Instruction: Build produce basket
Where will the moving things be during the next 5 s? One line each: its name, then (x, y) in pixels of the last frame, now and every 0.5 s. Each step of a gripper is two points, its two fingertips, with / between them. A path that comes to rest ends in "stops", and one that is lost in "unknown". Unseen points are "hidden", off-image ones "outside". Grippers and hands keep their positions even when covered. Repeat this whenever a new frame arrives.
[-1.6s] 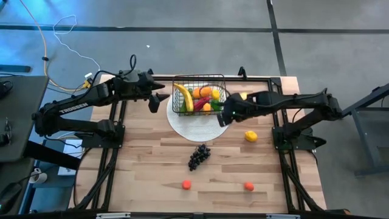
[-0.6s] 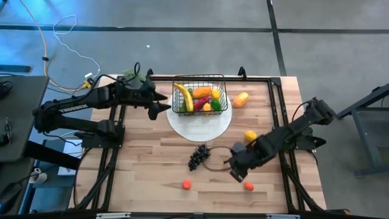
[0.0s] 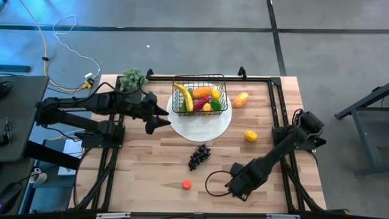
small red-orange fruit: hidden hidden hidden hidden hidden (208, 100) (208, 95) (208, 89) (209, 92) (210, 94) (210, 95)
robot's left gripper: (169, 114)/(171, 122) (169, 118)/(171, 127) (169, 120)/(171, 130) (173, 124)/(176, 133) (179, 129)/(184, 138) (183, 131)/(188, 139) (185, 128)/(190, 136) (185, 130)/(191, 138) (193, 138)/(199, 144) (196, 147)/(202, 153) (194, 151)/(200, 159)
robot's right gripper: (245, 188)/(251, 178) (247, 190)/(252, 180) (248, 189)/(252, 182) (245, 181)/(246, 179) (229, 157)/(231, 155) (216, 119)/(218, 117) (212, 94)/(214, 93) (214, 98)/(216, 96) (215, 98)/(219, 93) (216, 96)/(222, 91) (217, 96)/(223, 92)

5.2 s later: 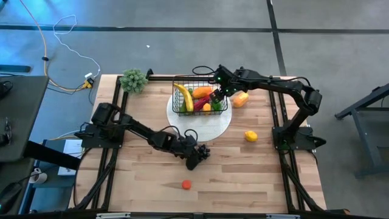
dark grape bunch: (199, 156) (199, 154) (200, 150) (202, 140) (201, 125) (196, 109) (191, 92) (193, 94) (195, 96) (197, 97) (197, 98)
robot's left gripper: (194, 153)/(199, 161) (194, 152)/(196, 155) (195, 153)/(195, 154) (200, 146)/(200, 146) (205, 123)/(205, 123) (198, 91)/(198, 91) (194, 89)/(194, 89) (194, 88)/(196, 89) (194, 87)/(200, 89) (197, 84)/(201, 86) (185, 73)/(189, 77)
robot's right gripper: (216, 96)/(223, 92) (215, 101)/(221, 97) (218, 103)/(223, 100) (221, 100)/(226, 98) (224, 98)/(229, 95) (227, 93)/(232, 91) (227, 93)/(232, 90) (232, 98)/(237, 95) (233, 97)/(237, 93) (237, 104)/(241, 100) (243, 115)/(247, 111)

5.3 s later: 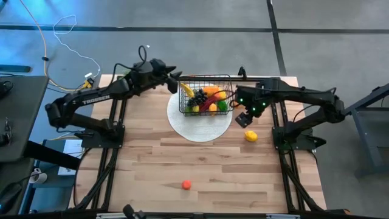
yellow lemon: (251, 136) (251, 136) (251, 136) (251, 136) (246, 132) (233, 121) (222, 100) (218, 101) (216, 107) stops
robot's left gripper: (176, 67)/(181, 72) (174, 65)/(179, 70) (174, 65)/(179, 70) (174, 65)/(179, 70) (173, 66)/(178, 71) (170, 73)/(176, 78) (174, 81)/(179, 85) (181, 99)/(185, 104) (181, 112)/(184, 117) (180, 118)/(185, 124) (185, 134)/(186, 144)
robot's right gripper: (244, 122)/(250, 116) (247, 132)/(253, 126) (250, 137)/(255, 131) (249, 139)/(255, 133) (249, 142)/(251, 139) (233, 129)/(234, 126) (221, 101)/(223, 97) (218, 104)/(220, 100) (218, 106)/(221, 99) (215, 97)/(221, 91) (213, 97)/(219, 92)

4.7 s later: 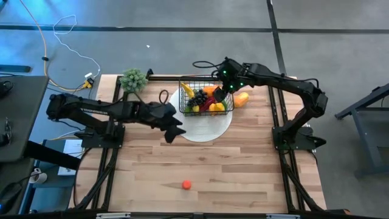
small red-orange fruit: (187, 184) (187, 184) (187, 184) (187, 184) (187, 184) (187, 184) (192, 160) (197, 136) (202, 112) (203, 99) (204, 98)
robot's left gripper: (182, 124)/(186, 131) (186, 141)/(186, 152) (189, 158)/(187, 170) (190, 173)/(188, 184) (188, 180)/(186, 191) (188, 180)/(186, 190) (190, 178)/(189, 184) (200, 152)/(201, 157) (202, 111)/(204, 116) (202, 95)/(204, 99) (203, 97)/(206, 101)
robot's right gripper: (216, 95)/(222, 90) (210, 101)/(217, 96) (208, 108)/(215, 103) (209, 109)/(216, 103) (209, 109)/(216, 104) (209, 112)/(217, 106) (214, 109)/(222, 104) (220, 97)/(227, 92) (225, 84)/(232, 78) (234, 75)/(241, 70) (238, 77)/(245, 70)

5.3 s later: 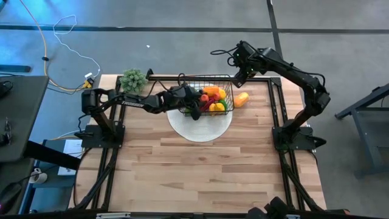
small red-orange fruit: (204, 99) (206, 107) (206, 109) (207, 109) (207, 109) (207, 109) (207, 109) (206, 110) (201, 110) stops
robot's left gripper: (203, 96)/(206, 101) (203, 95)/(207, 103) (200, 89)/(204, 96) (181, 72)/(187, 80) (166, 61)/(174, 70) (165, 65)/(173, 72) (166, 67)/(173, 75) (162, 61)/(170, 70) (161, 60)/(169, 68) stops
robot's right gripper: (240, 78)/(246, 72) (245, 83)/(251, 76) (247, 90)/(250, 82) (248, 89)/(250, 81) (247, 90)/(247, 82) (245, 89)/(246, 82) (240, 91)/(244, 85) (235, 93)/(241, 88) (229, 94)/(235, 89) (233, 95)/(239, 90) (236, 92)/(242, 86)

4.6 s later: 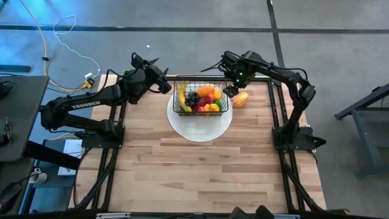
robot's left gripper: (159, 59)/(167, 67) (159, 62)/(168, 69) (161, 68)/(169, 76) (161, 73)/(169, 82) (162, 79)/(170, 89) (163, 80)/(170, 89) (161, 78)/(169, 87) (156, 75)/(165, 83) (155, 74)/(164, 82) (154, 73)/(163, 80) (151, 69)/(161, 76)
robot's right gripper: (233, 95)/(239, 89) (236, 92)/(243, 86) (234, 90)/(241, 85) (235, 94)/(242, 89) (242, 106)/(248, 99) (252, 109)/(258, 103) (255, 110)/(261, 103) (252, 106)/(259, 97) (252, 94)/(256, 83) (247, 98)/(248, 87) (246, 103)/(246, 92)

